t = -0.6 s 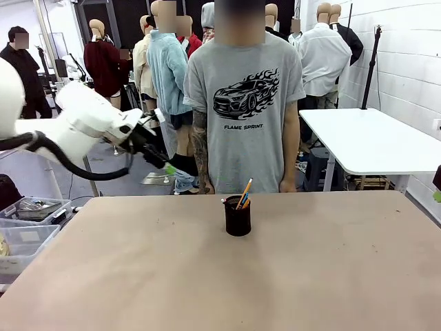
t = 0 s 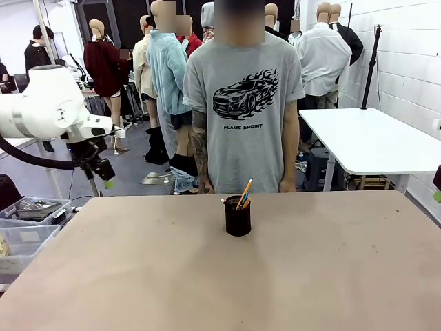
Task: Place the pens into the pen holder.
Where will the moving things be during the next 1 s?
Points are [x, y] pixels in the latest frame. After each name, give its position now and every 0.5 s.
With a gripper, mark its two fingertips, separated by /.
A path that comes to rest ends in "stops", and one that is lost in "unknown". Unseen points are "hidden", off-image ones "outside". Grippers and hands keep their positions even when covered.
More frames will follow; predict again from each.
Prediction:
robot's left gripper: [109, 187]/[91, 178] [56, 198]/[29, 194] [36, 210]/[5, 208]

